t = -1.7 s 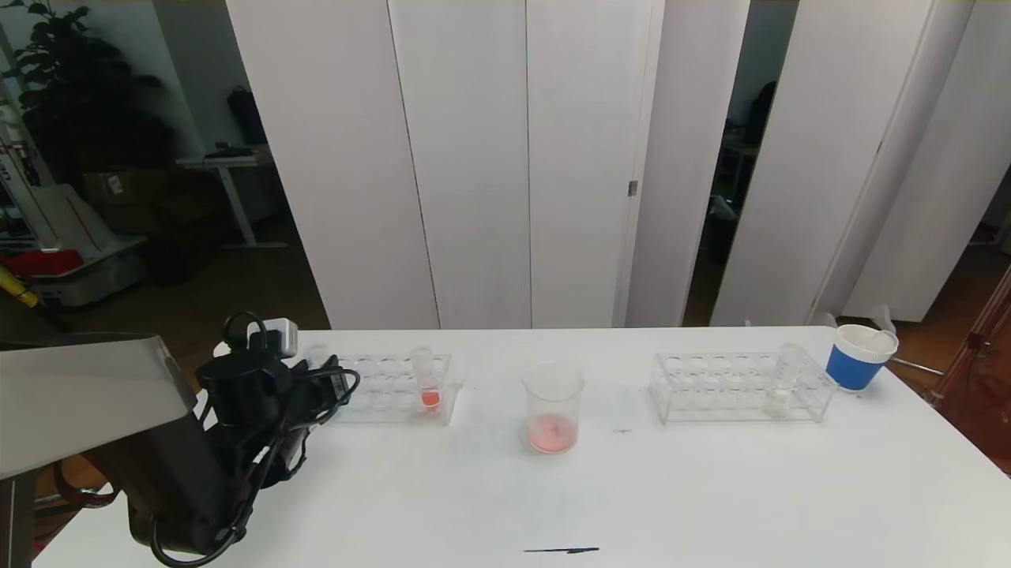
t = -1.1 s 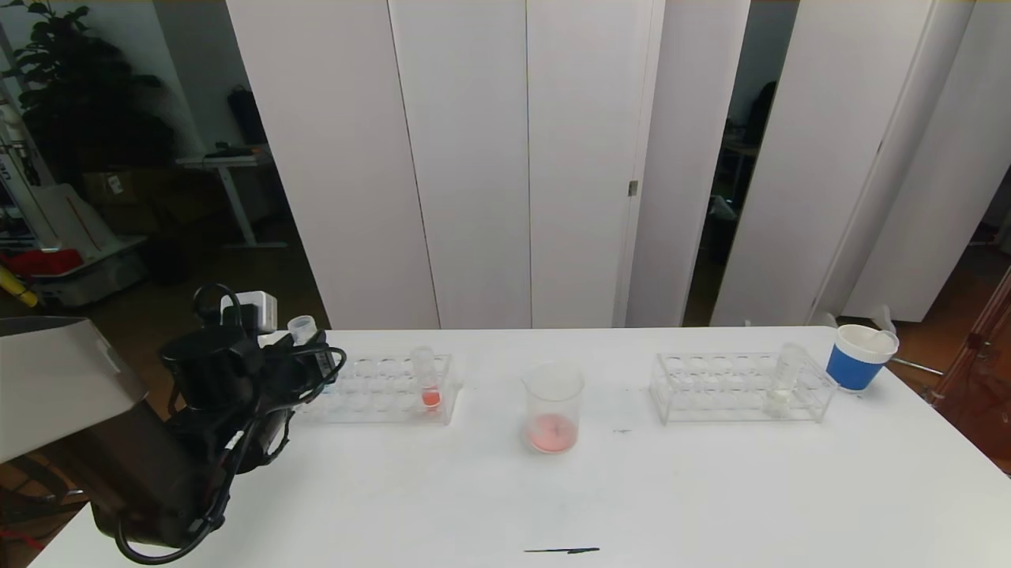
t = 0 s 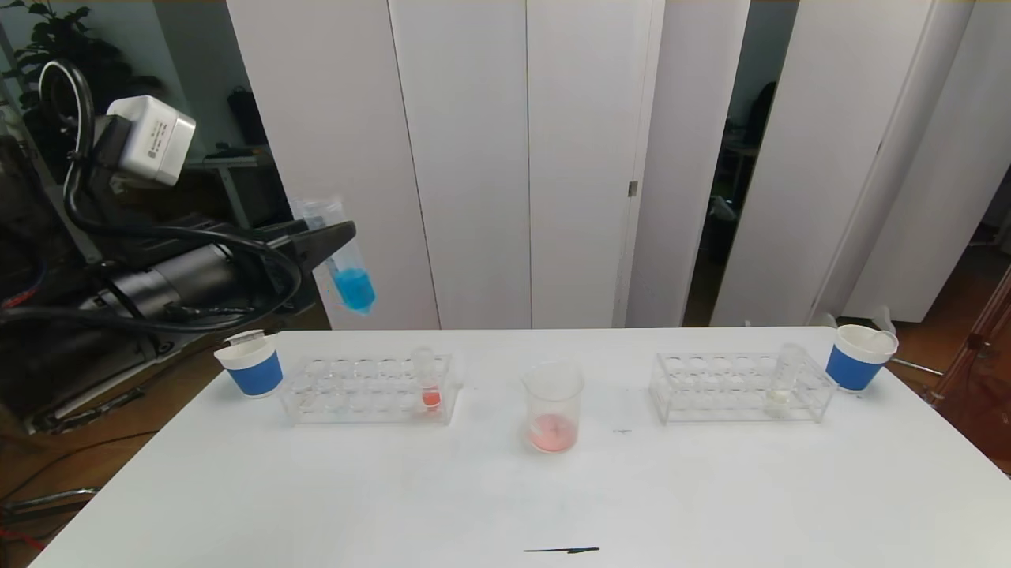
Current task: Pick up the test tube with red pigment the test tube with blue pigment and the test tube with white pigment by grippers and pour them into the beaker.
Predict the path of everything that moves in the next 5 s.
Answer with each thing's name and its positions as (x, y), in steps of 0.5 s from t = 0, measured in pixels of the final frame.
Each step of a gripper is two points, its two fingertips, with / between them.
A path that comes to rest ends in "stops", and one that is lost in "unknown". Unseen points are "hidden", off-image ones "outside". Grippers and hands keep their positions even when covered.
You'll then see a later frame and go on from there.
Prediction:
test tube with blue pigment: (340, 257) (431, 313) (476, 318) (517, 319) (554, 322) (552, 327) (536, 322) (532, 318) (525, 313) (521, 307) (521, 303)
left gripper: (327, 221)/(355, 227) (423, 276)/(453, 292) (472, 286)/(497, 308) (518, 292)/(537, 321) (560, 301)/(573, 333) (562, 311)/(569, 342) (547, 308)/(552, 337) (544, 307)/(546, 335) (536, 302)/(536, 332) (532, 298)/(531, 328) (532, 293)/(531, 323)

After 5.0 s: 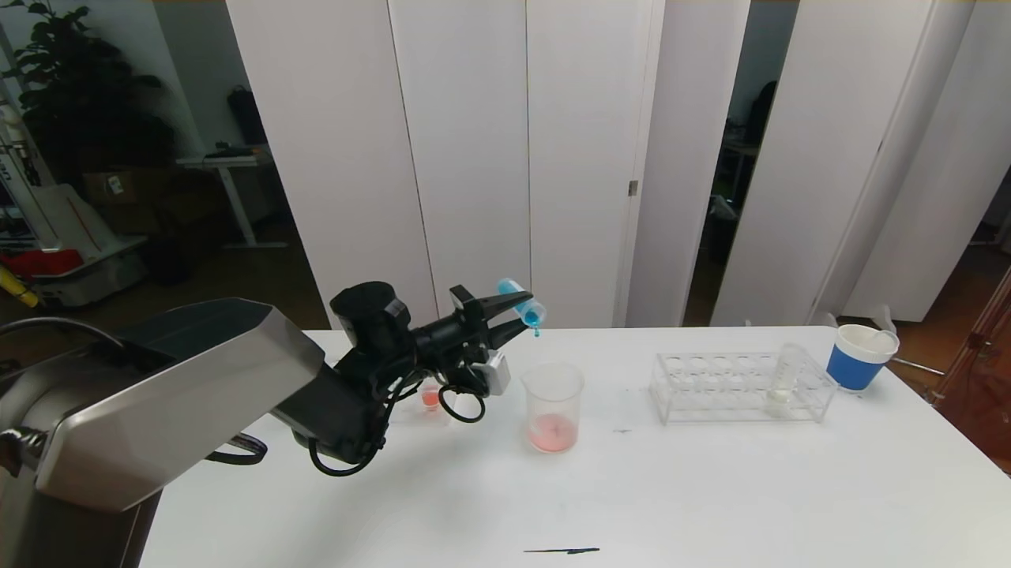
test tube with blue pigment: (521, 303) (525, 302) (529, 297) (533, 292) (534, 287) (534, 285) (530, 281) hidden hidden hidden hidden
left gripper: (532, 293)/(531, 323) (537, 292)/(534, 321) (542, 289)/(538, 317) (546, 285)/(540, 313) (548, 282)/(540, 310) (548, 281)/(540, 309) (542, 272)/(540, 302) (500, 252)/(511, 266) (428, 229)/(452, 219) (305, 217)/(335, 215) (197, 215)/(229, 211)

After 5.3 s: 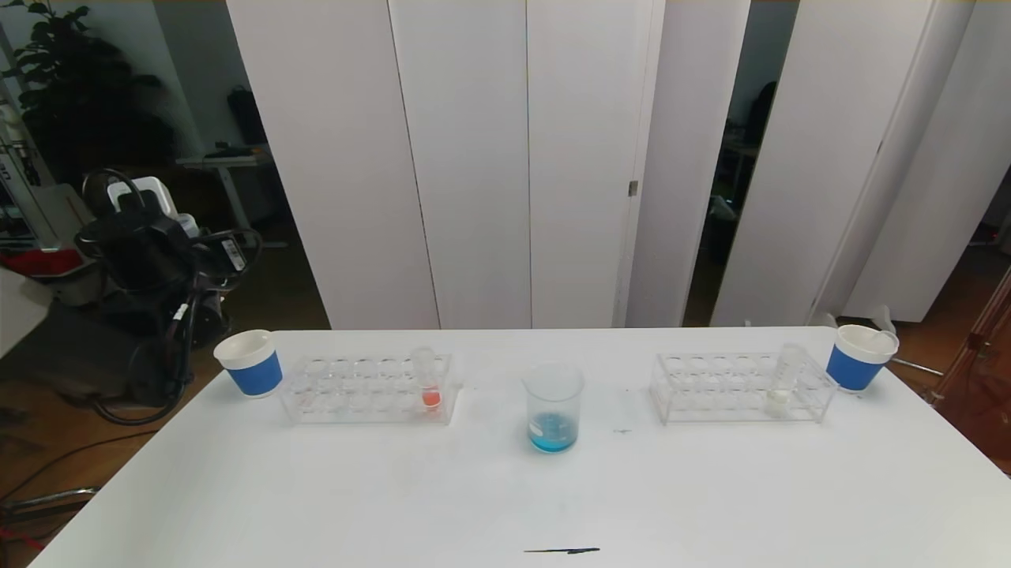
left gripper: (193, 246)/(224, 241) (231, 305)/(261, 301) (240, 330)/(275, 325) (228, 327)/(280, 322) (193, 291)/(253, 283) (152, 257)/(212, 256) outside outside outside outside outside

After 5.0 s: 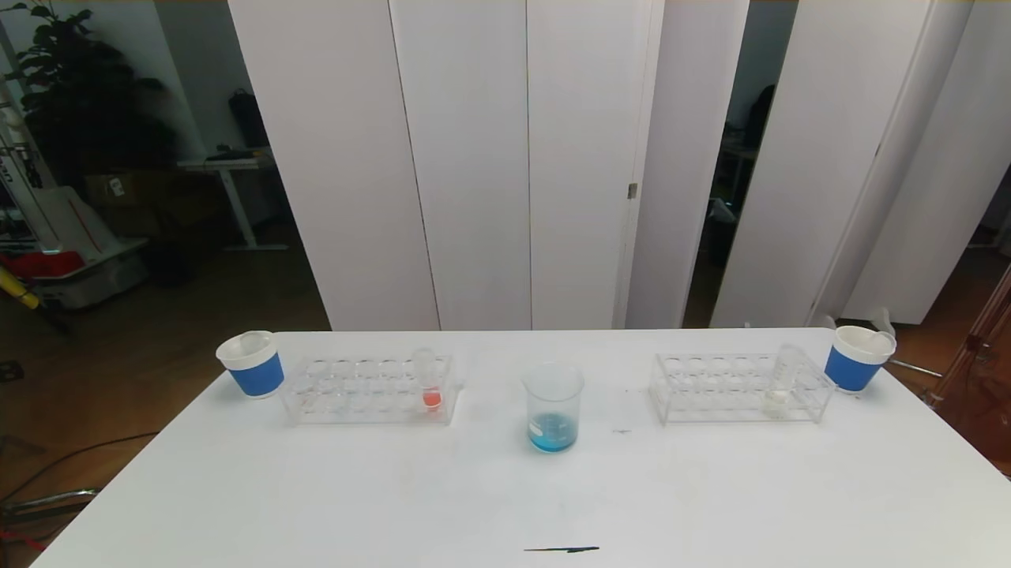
left gripper: outside outside outside outside outside outside outside outside outside (182, 242)/(254, 256) (326, 315)/(398, 323)

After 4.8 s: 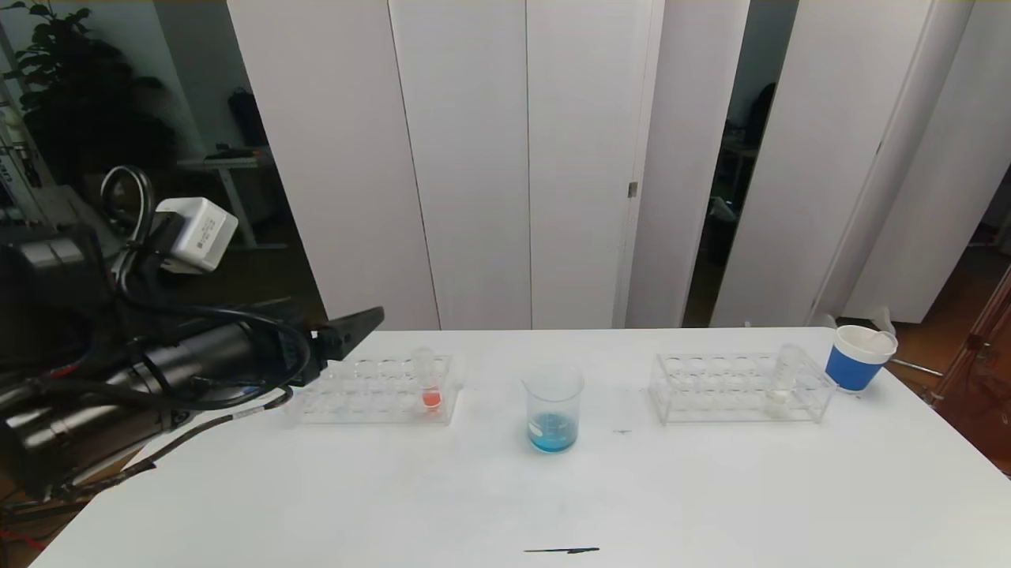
test tube with red pigment: (427, 380) (427, 380) (427, 380) (427, 380) (427, 380) (427, 380) (423, 375) (417, 365) (409, 343) (415, 299) (470, 288)
left gripper: (310, 300)/(384, 311) (349, 338)/(419, 341) (385, 370)/(448, 367) (391, 364)/(448, 360) (396, 358)/(447, 354) (406, 359)/(440, 356) (408, 356)/(433, 353) (402, 347)/(428, 342) (393, 325)/(422, 319) (398, 279)/(433, 275) (452, 263)/(492, 270)

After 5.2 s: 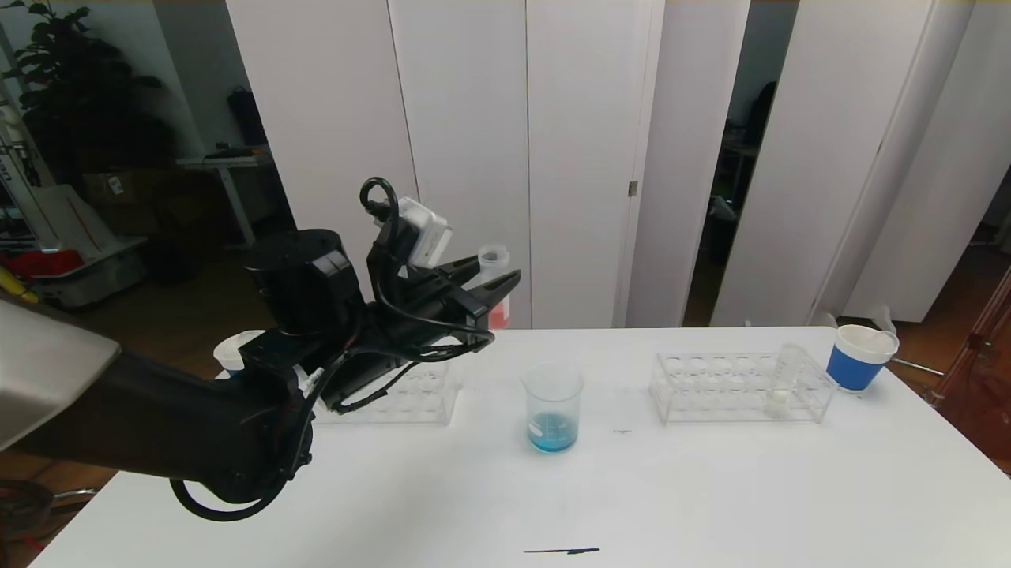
test tube with red pigment: (496, 287) (530, 300) (525, 303) (522, 310) (525, 314) (535, 314) (540, 311) stops
left gripper: (479, 260)/(520, 271) (530, 278)/(556, 303) (537, 282)/(548, 311) (538, 294)/(539, 325) (543, 302)/(537, 333) (552, 304)/(545, 334) (557, 302)/(548, 332) stops

